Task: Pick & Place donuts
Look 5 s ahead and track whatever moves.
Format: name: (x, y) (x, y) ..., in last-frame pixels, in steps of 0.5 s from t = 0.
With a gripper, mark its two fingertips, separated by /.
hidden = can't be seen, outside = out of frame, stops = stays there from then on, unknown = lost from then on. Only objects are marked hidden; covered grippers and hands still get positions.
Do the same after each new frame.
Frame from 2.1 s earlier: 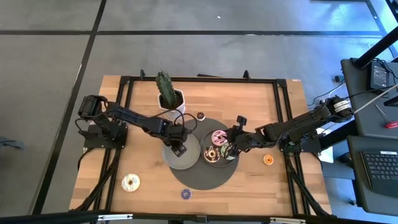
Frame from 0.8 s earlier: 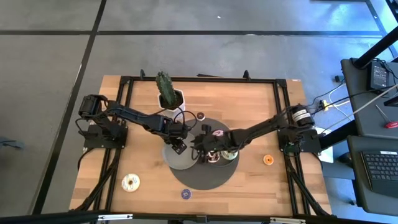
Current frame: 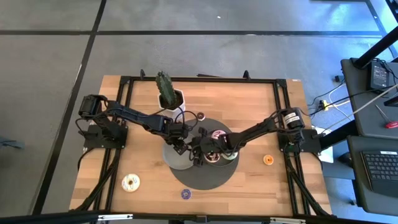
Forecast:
robot's left gripper: (178, 143)/(182, 147) (177, 142)/(181, 147) (177, 141)/(181, 146) (182, 153)/(185, 159) (194, 171)/(191, 180) (193, 187)/(189, 196) (191, 186)/(188, 194) (190, 187)/(187, 195) (190, 187)/(187, 195) (190, 189)/(189, 193) (189, 189)/(189, 189)
robot's right gripper: (186, 149)/(187, 145) (182, 152)/(182, 148) (185, 150)/(186, 147) (207, 147)/(208, 143) (231, 143)/(231, 139) (232, 138)/(234, 134) (232, 138)/(234, 134) (232, 138)/(234, 134) (232, 138)/(234, 134) (232, 138)/(234, 135) (233, 143)/(233, 139)

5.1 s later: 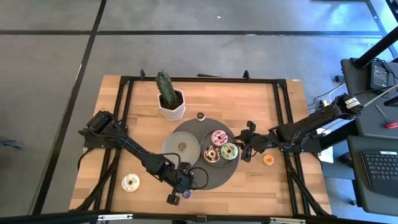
robot's left gripper: (190, 189)/(190, 190) (193, 185)/(192, 188) (193, 183)/(191, 192) (191, 186)/(190, 194) (188, 188)/(187, 194) (188, 188)/(187, 190) (177, 161)/(177, 162) (175, 152)/(175, 152) (175, 150)/(175, 151) (175, 148)/(176, 153) (185, 146)/(186, 153)

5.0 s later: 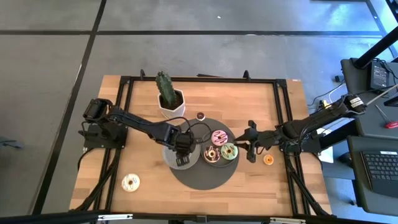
robot's left gripper: (185, 146)/(186, 153) (175, 147)/(177, 153) (176, 147)/(178, 153) (192, 140)/(194, 146) (209, 122)/(210, 128) (207, 121)/(208, 127) (205, 114)/(207, 122) (202, 114)/(204, 123) (200, 114)/(203, 121) (201, 116)/(202, 120) (202, 120)/(202, 122)
robot's right gripper: (234, 145)/(234, 141) (233, 146)/(233, 142) (221, 153)/(221, 149) (231, 154)/(230, 150) (240, 150)/(241, 146) stops

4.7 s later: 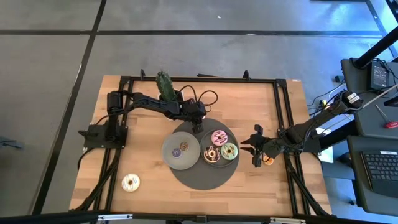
robot's left gripper: (201, 116)/(202, 120) (200, 133)/(200, 135) (192, 162)/(192, 164) (189, 159)/(189, 161) (186, 156)/(186, 159) (187, 156)/(187, 159) (189, 157)/(189, 159) (188, 157)/(189, 159) (188, 155)/(188, 157) (187, 158)/(187, 161) (186, 153)/(186, 161)

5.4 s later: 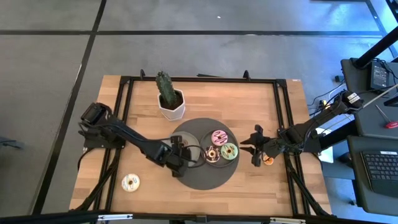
small orange donut: (268, 160) (268, 160) (268, 160) (268, 160) (268, 160) (253, 161) (233, 163) (214, 165) (211, 171) (207, 178) (206, 180)
robot's left gripper: (187, 151)/(187, 159) (193, 143)/(194, 152) (194, 144)/(195, 152) (194, 144)/(195, 152) (195, 144)/(195, 152) (194, 144)/(195, 152) (194, 148)/(196, 156) (194, 150)/(195, 159) (190, 156)/(190, 165) stops
robot's right gripper: (240, 148)/(241, 144) (260, 156)/(261, 153) (269, 160)/(270, 157) (269, 158)/(271, 156) (269, 158)/(270, 157) (257, 154)/(257, 154) (234, 149)/(234, 148) (215, 163)/(215, 163) (207, 172)/(207, 172) (207, 177)/(206, 176) (207, 178)/(206, 174)

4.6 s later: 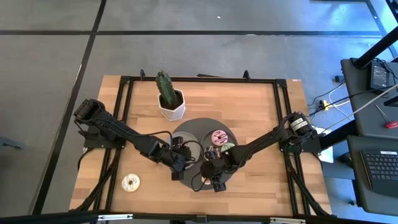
robot's left gripper: (190, 156)/(190, 164) (191, 159)/(192, 167) (194, 166)/(196, 174) (198, 170)/(202, 178) (200, 171)/(204, 178) (198, 169)/(202, 176) (198, 169)/(201, 175) (201, 165)/(204, 173) (206, 162)/(207, 170) (205, 167)/(206, 175) (205, 169)/(206, 175)
robot's right gripper: (207, 177)/(206, 176) (207, 179)/(206, 174) (207, 178)/(206, 173) (206, 178)/(205, 173) (206, 178)/(205, 173) (206, 178)/(205, 173) (205, 176)/(204, 171) (217, 170)/(216, 165) (236, 156)/(237, 151) (237, 150)/(238, 146) (237, 150)/(238, 146)

